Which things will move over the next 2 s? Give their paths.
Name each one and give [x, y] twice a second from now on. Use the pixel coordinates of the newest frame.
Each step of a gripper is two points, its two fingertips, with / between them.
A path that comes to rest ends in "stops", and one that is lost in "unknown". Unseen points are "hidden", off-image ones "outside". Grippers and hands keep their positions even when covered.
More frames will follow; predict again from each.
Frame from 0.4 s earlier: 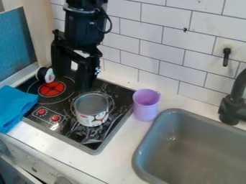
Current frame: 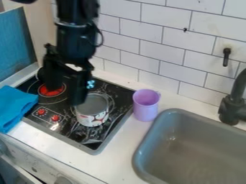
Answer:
small printed tin can: [92, 109] [92, 109] [92, 109] [92, 109] [100, 98]
black robot gripper: [54, 91]/[75, 105] [48, 111]/[70, 125] [58, 121]/[79, 136] [65, 117]/[84, 131] [77, 107]/[95, 118]

